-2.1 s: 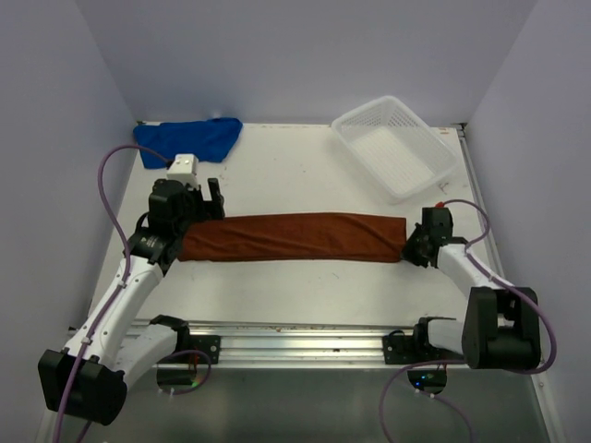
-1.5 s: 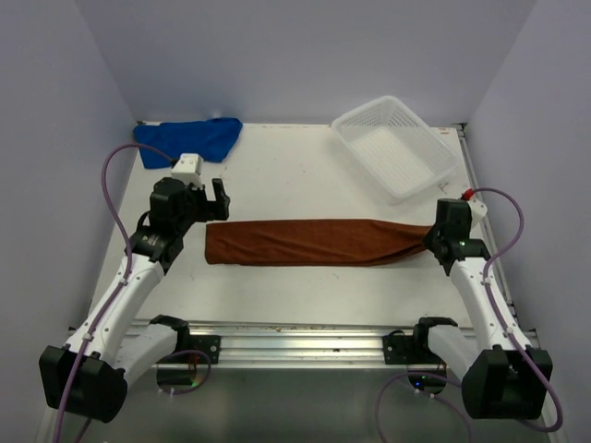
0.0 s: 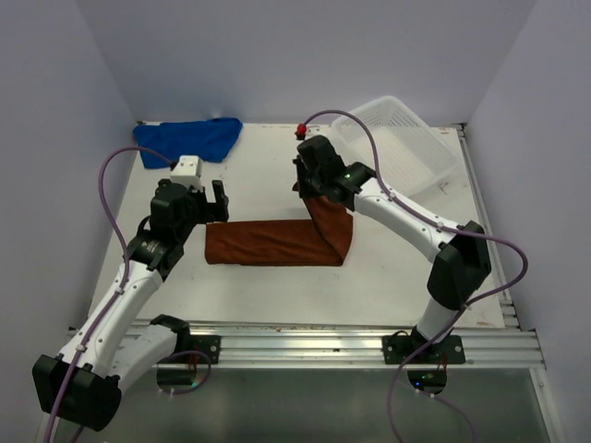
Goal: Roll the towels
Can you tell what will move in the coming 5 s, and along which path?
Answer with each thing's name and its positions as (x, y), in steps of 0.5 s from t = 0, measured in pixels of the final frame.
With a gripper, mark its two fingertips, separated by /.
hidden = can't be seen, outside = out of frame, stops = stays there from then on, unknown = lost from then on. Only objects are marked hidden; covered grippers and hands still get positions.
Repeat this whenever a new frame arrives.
rust-brown towel: (289, 239) (278, 239) (271, 240) (264, 240) (261, 242) (254, 244) stops
robot's left gripper: (193, 197)/(227, 198) (185, 198)/(219, 197) (164, 201)/(198, 192) (160, 203)/(194, 192) (155, 206)/(189, 192) (155, 206)/(189, 192) (154, 206)/(188, 192) (154, 206)/(188, 193) (153, 209)/(187, 195) (152, 207)/(186, 193) (180, 206)/(213, 197)
robot's right gripper: (301, 187)/(301, 187) (270, 189)/(270, 189) (242, 202)/(243, 202) (225, 207)/(225, 207) (217, 212)/(217, 212) (211, 218)/(211, 218) (205, 223)/(205, 223) (200, 239)/(200, 239) (209, 266)/(215, 264) (223, 254)/(234, 252) (292, 225)/(301, 225)

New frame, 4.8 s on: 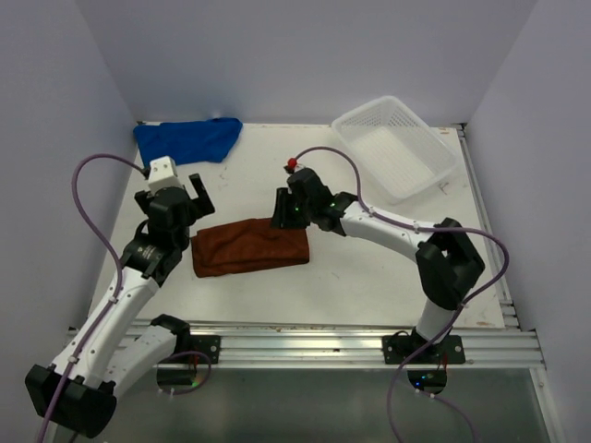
rust-brown towel: (251, 246) (251, 246) (251, 246) (269, 241) (288, 236) stops
robot's left gripper: (168, 203)/(202, 192) (192, 217)/(223, 208) (196, 219)/(226, 209) (200, 222)/(230, 213) (228, 232)/(250, 228) (242, 241)/(251, 240) (243, 241)/(243, 241) (242, 238)/(242, 238) (237, 255)/(237, 255) (231, 256)/(242, 253) (231, 227)/(250, 224)
robot's right gripper: (272, 224)/(281, 224) (304, 226)/(314, 227) (300, 227)/(308, 227) (316, 223)/(316, 223) (346, 224)/(346, 224) stops

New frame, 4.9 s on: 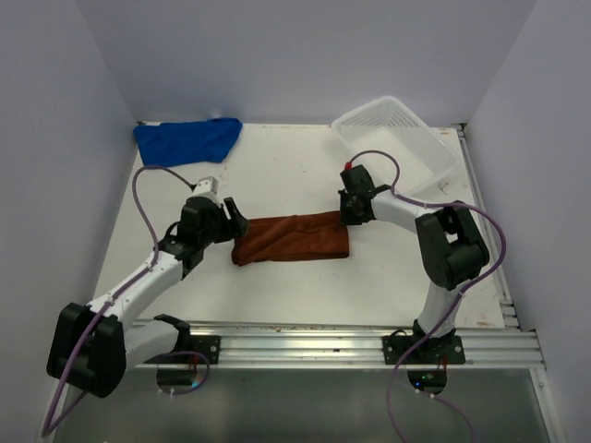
robot's left gripper: (229, 226)/(247, 222) (239, 227)/(252, 225) (245, 229)/(248, 228) (240, 223)/(240, 223) (231, 216)/(231, 216) (231, 223)/(231, 223) (227, 215)/(240, 212) (236, 248)/(242, 246) (240, 249)/(240, 249) (238, 255)/(238, 255) (236, 255)/(236, 255)
robot's right gripper: (344, 223)/(344, 223) (343, 223)/(343, 223) (343, 223)/(343, 223) (343, 222)/(343, 222) (342, 221)/(342, 221) (342, 220)/(342, 220) (339, 221)/(344, 221) (340, 223)/(349, 223) (342, 235)/(352, 235) (337, 243)/(347, 244) (337, 249)/(342, 249)

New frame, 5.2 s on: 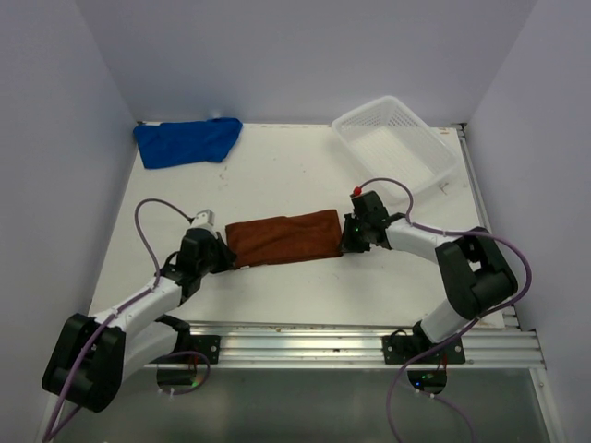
rust-brown towel: (284, 239) (284, 240) (284, 241) (284, 241) (284, 241) (285, 241) (287, 240) (289, 239) (290, 239) (290, 244) (289, 251)
robot's left gripper: (235, 255)/(235, 255) (230, 261)/(237, 259) (223, 232)/(248, 225) (275, 197)/(298, 194) (326, 198)/(342, 199) (331, 211)/(344, 212) (332, 212)/(341, 213) (336, 212)/(343, 213) (338, 212)/(338, 212) stops
robot's right gripper: (338, 250)/(339, 250) (339, 249)/(339, 249) (340, 251)/(340, 251) (341, 250)/(341, 251) (339, 249)/(339, 249) (340, 249)/(341, 249) (341, 251)/(342, 251) (343, 252)/(343, 252) (344, 251)/(344, 251) (346, 256)/(346, 256) (351, 254)/(352, 254)

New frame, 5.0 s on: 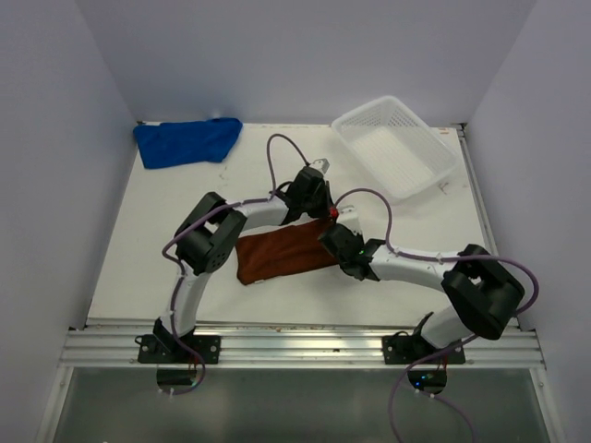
robot's left gripper: (336, 211)/(336, 211) (330, 212)/(330, 212) (326, 215)/(326, 215) (323, 213)/(323, 213) (322, 214)/(322, 214) (322, 214)/(322, 214) (322, 214)/(322, 214) (321, 213)/(321, 213) (316, 207)/(323, 207) (317, 201)/(327, 200) (321, 203)/(331, 202)
robot's right gripper: (351, 254)/(352, 254) (344, 256)/(344, 255) (344, 259)/(346, 258) (335, 259)/(348, 256) (343, 233)/(352, 236) (337, 248)/(345, 251) (336, 249)/(343, 251) (340, 251)/(340, 251) stops

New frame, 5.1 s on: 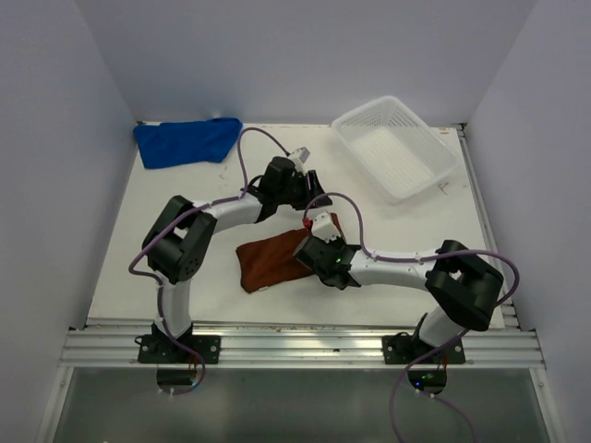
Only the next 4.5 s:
robot's left gripper: (322, 204)/(332, 203) (325, 206)/(335, 205) (329, 208)/(338, 207) (340, 215)/(348, 215) (341, 228)/(349, 228) (337, 236)/(345, 236) (337, 237)/(345, 237) (337, 237)/(345, 237) (336, 237)/(344, 237) (331, 234)/(339, 235)
robot's right gripper: (345, 250)/(345, 250) (341, 249)/(341, 249) (341, 246)/(341, 246) (345, 248)/(346, 248) (348, 251)/(349, 250) (349, 257)/(361, 245) (349, 238)/(370, 233) (350, 241)/(363, 243) (344, 250)/(355, 252) (345, 250)/(347, 250)

